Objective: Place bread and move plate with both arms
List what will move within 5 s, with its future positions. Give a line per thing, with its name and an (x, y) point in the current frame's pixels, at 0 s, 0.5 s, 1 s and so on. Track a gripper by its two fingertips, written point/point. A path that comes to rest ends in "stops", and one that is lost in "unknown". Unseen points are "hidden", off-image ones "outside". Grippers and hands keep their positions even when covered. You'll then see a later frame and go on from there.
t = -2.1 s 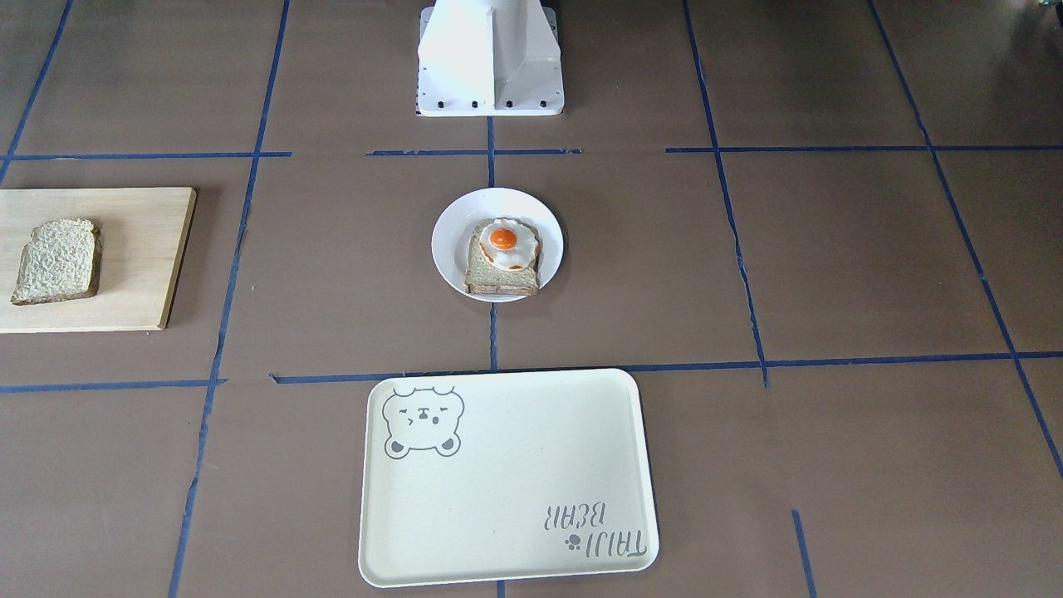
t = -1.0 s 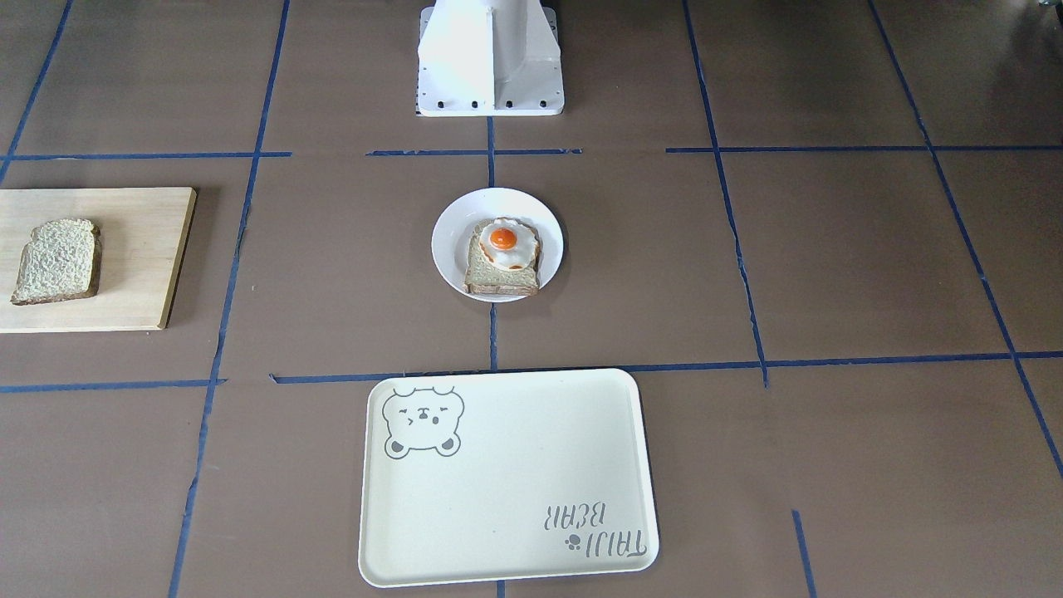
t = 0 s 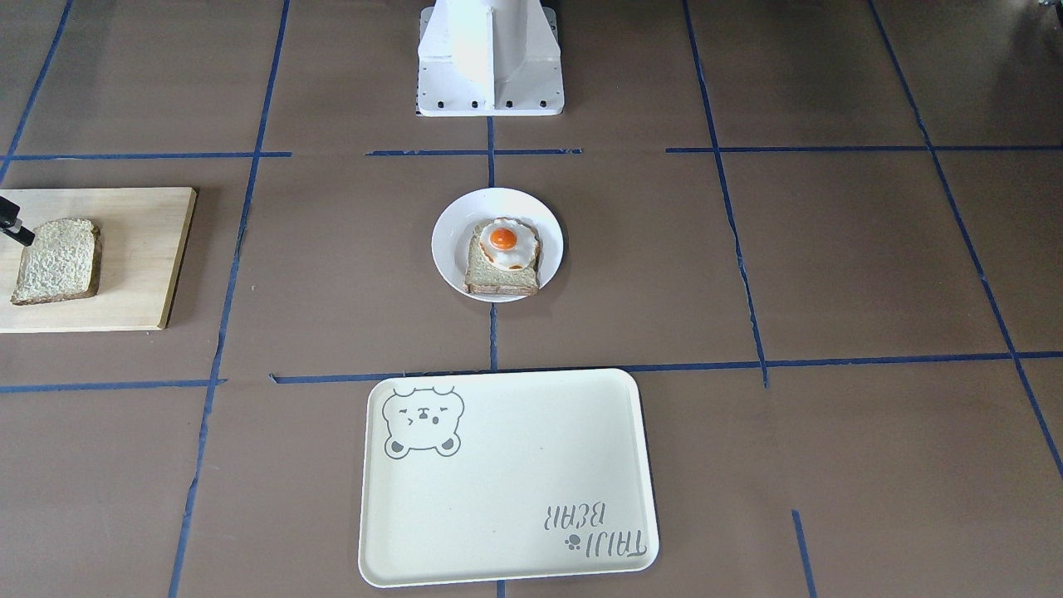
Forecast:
plain bread slice: (56, 261) (56, 261) (57, 261) (71, 259) (78, 257) (85, 256) (105, 254) (189, 255) (273, 256) (346, 252) (413, 247)
robot's right gripper: (30, 241)/outside (58, 248)/(12, 260) (60, 249)/(20, 258) (51, 253)/(37, 256) (45, 253)/(42, 254) (45, 252)/(44, 252) (59, 240)/(58, 241) (90, 233)/(89, 233) (204, 242)/(203, 242) (373, 211)/(372, 212) (465, 195)/(464, 196)

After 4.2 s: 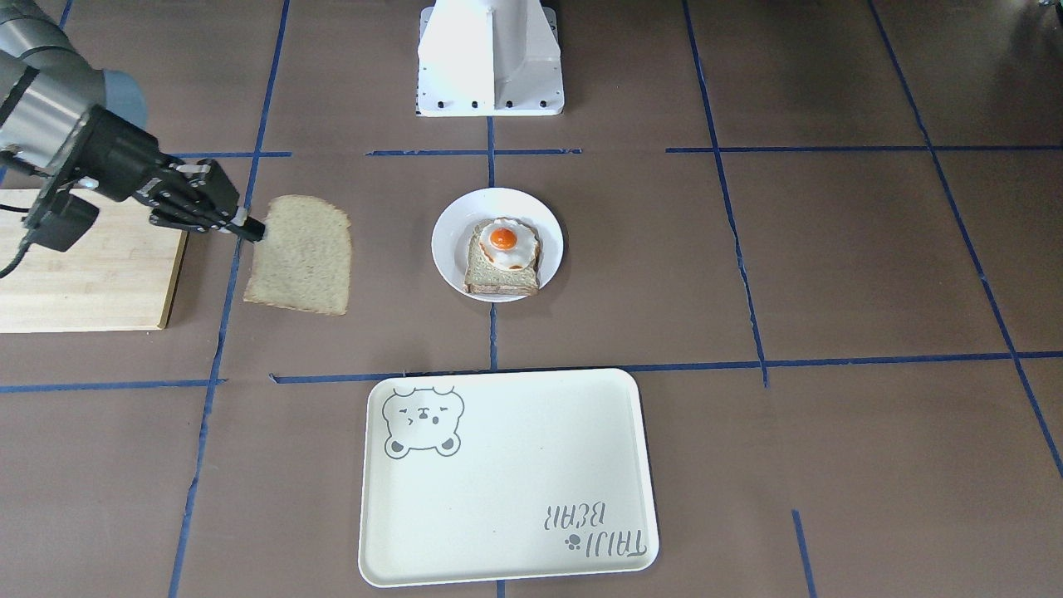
plain bread slice: (301, 256) (368, 250) (435, 245) (503, 240) stops
robot's left gripper: outside outside outside outside/(1061, 149) outside/(1061, 149) outside outside outside outside outside (1008, 244)/(943, 224)
robot's right gripper: (261, 235)/(259, 236) (415, 204)/(414, 205) (477, 198)/(476, 198) (481, 218)/(480, 219) (477, 232)/(476, 232) (475, 232)/(474, 233) (467, 247)/(448, 253) (383, 280)/(326, 289) (208, 284)/(137, 300) outside outside

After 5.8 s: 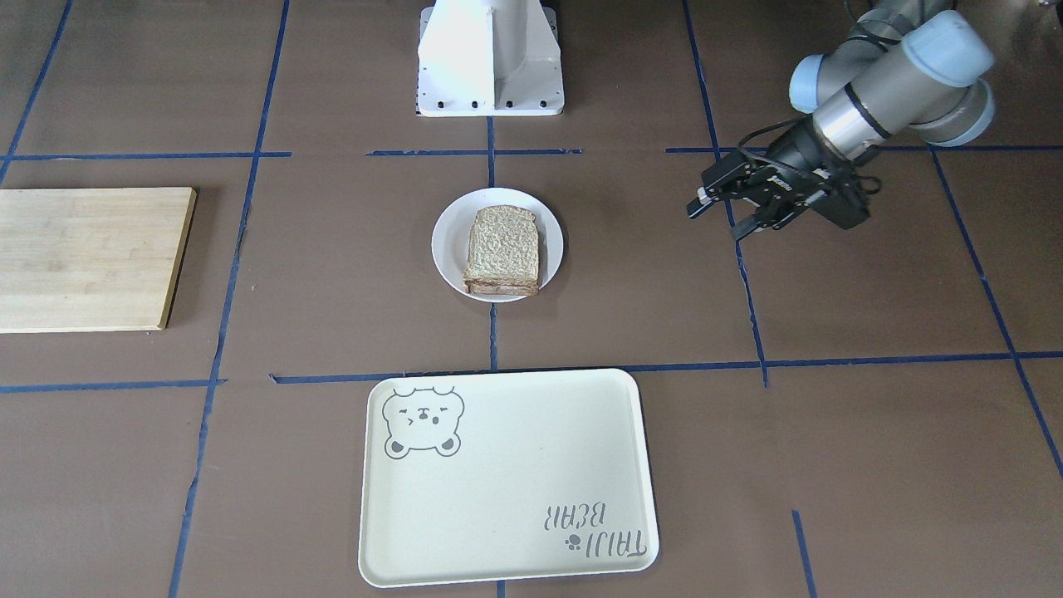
plain bread slice: (503, 248) (503, 248) (503, 248) (500, 248) (498, 248) (498, 248) (495, 249) (490, 249) (496, 291) (516, 375) (522, 442)
white round plate: (497, 244) (497, 244) (497, 244) (495, 245) (493, 246) (493, 246) (490, 246) (483, 245) (486, 284) (500, 363) (505, 428)
bread slice with fried egg: (502, 257) (502, 257) (502, 258) (500, 259) (498, 259) (498, 259) (495, 260) (490, 261) (496, 301) (516, 381) (522, 446)
robot's left gripper: (732, 235)/(691, 214) (618, 229)/(587, 206) (574, 227)/(547, 204) (564, 236)/(540, 218) (557, 241)/(545, 233) (550, 246)/(539, 239) (544, 245)/(541, 243) (537, 237)/(536, 236) (529, 246)/(529, 245) (558, 327)/(558, 327) (566, 403)/(565, 403)

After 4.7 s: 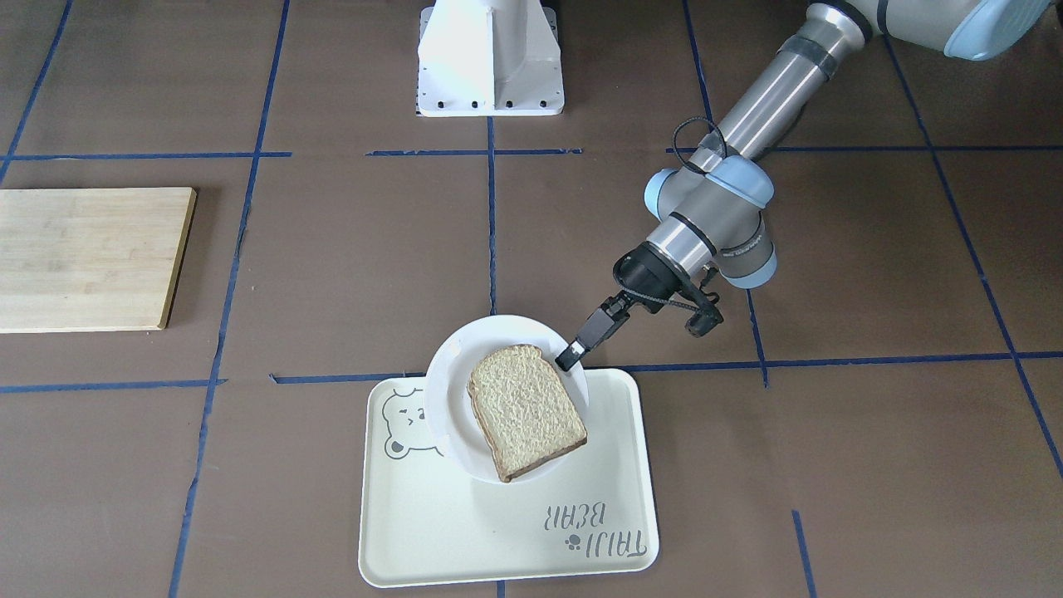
plain bread slice: (525, 412) (520, 466) (527, 478) stops
white round plate: (507, 399) (504, 451) (513, 463) stops
bread slice with fried egg: (525, 417) (520, 469) (527, 482) stops
robot's left gripper: (562, 365)/(561, 365) (564, 420)/(563, 420) (569, 435)/(567, 435) (579, 438)/(566, 441) (619, 442)/(578, 452) (685, 418)/(629, 420) (844, 360)/(772, 349) (1052, 299)/(970, 281) outside/(1057, 193) outside/(1060, 169) outside/(1058, 166)

